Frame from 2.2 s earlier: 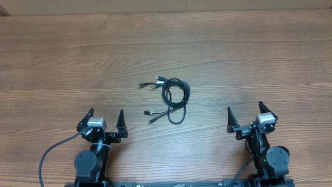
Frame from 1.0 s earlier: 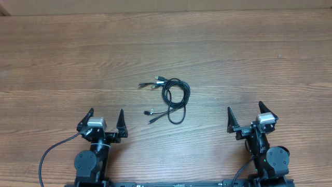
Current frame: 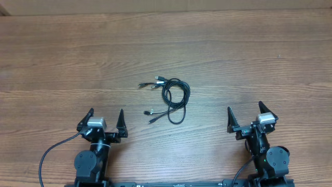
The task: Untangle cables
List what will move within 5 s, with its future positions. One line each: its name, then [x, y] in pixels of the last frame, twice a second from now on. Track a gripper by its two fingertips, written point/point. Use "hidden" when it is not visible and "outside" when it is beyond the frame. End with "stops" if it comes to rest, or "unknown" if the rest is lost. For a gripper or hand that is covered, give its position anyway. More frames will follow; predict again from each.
robot's left gripper: [94, 109]/[121, 110] [94, 109]/[121, 110] [94, 109]/[121, 110] [94, 109]/[121, 110] [94, 109]/[121, 110] [94, 109]/[121, 110] [94, 109]/[121, 110] [94, 109]/[121, 110] [94, 109]/[121, 110] [99, 110]/[126, 115] [93, 116]/[124, 125]
robot's right gripper: [230, 109]/[258, 103] [230, 109]/[258, 103] [230, 109]/[258, 103] [230, 109]/[258, 103] [230, 109]/[258, 103] [230, 109]/[258, 103] [230, 109]/[258, 103] [230, 109]/[258, 103] [230, 109]/[258, 103] [228, 114]/[254, 108] [244, 121]/[275, 111]

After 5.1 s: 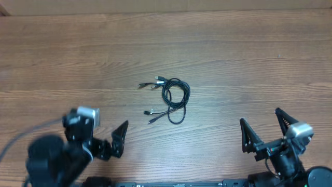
black cable bundle: [171, 98] [171, 98] [171, 98] [171, 98] [171, 98] [171, 98] [171, 98] [171, 98] [168, 99] [161, 102] [153, 105]
robot's left gripper: [95, 112]/[126, 121] [108, 107]/[134, 104] [116, 98]/[140, 93] [129, 85]/[153, 84] [124, 78]/[149, 78] [128, 82]/[145, 82] [136, 82]/[136, 82] stops
robot's right gripper: [243, 120]/[275, 109] [224, 105]/[250, 99] [202, 105]/[213, 106] [195, 100]/[207, 104] [193, 89]/[209, 94] [181, 81]/[199, 86] [180, 82]/[197, 87] [181, 84]/[195, 88] [183, 92]/[192, 94] [181, 97]/[183, 97] [170, 105]/[170, 105]

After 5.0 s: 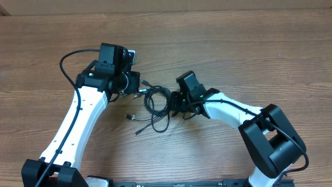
robot's left gripper: [134, 81]/[134, 81] [133, 92]/[134, 92] [135, 105]/[136, 105] [135, 104]/[140, 103] [134, 101]/[138, 101] [137, 100]/[142, 100] [136, 103]/[143, 103] [134, 101]/[142, 100] [134, 105]/[141, 104] [133, 105]/[144, 104] [128, 104]/[142, 103]
robot's right gripper: [170, 105]/[170, 105] [159, 109]/[167, 109] [156, 108]/[170, 109] [169, 107]/[182, 107] [173, 99]/[194, 101] stops

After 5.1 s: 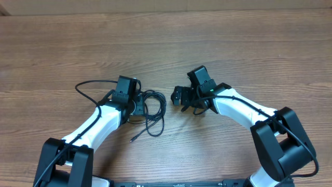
black cable bundle: [148, 110] [148, 110] [148, 110] [148, 110] [148, 110] [148, 110] [148, 110] [148, 110] [149, 109] [157, 108] [164, 107]
robot's left gripper: [129, 104]/[142, 104] [128, 104]/[143, 104] [127, 104]/[144, 103] [125, 102]/[147, 102] [127, 82]/[127, 82] [127, 83]/[127, 83] [111, 85]/[111, 85] [111, 86]/[111, 86] [111, 86]/[112, 85] [113, 84]/[119, 83] [117, 83]/[123, 82]
robot's right gripper: [173, 98]/[194, 101] [173, 98]/[194, 101] [173, 98]/[194, 101] [173, 98]/[194, 101] [173, 98]/[194, 101] [172, 97]/[193, 100] [152, 96]/[157, 96] [137, 106]/[146, 104] [142, 108]/[142, 108] [148, 92]/[149, 92] [159, 99]/[159, 99]

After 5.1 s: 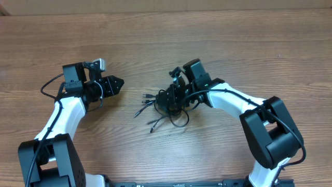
black cable bundle: [165, 107] [163, 112] [160, 116] [159, 118] [159, 118] [159, 118] [158, 118] [158, 118] [160, 115] [163, 110] [166, 105]
robot's left gripper: [117, 83]/[123, 81] [116, 83]/[124, 81] [116, 83]/[124, 81] [116, 83]/[124, 81] [116, 84]/[125, 81] [116, 84]/[125, 81] [116, 84]/[125, 81] [117, 83]/[125, 81] [119, 82]/[130, 81] [129, 81]/[137, 83] [133, 81]/[140, 86]
robot's right gripper: [159, 103]/[159, 103] [158, 109]/[166, 109] [152, 118]/[161, 115] [150, 115]/[162, 112] [148, 111]/[159, 107] [152, 115]/[158, 113] [151, 115]/[157, 113] [153, 116]/[153, 116] [160, 107]/[160, 107] [163, 99]/[163, 99] [162, 100]/[162, 100]

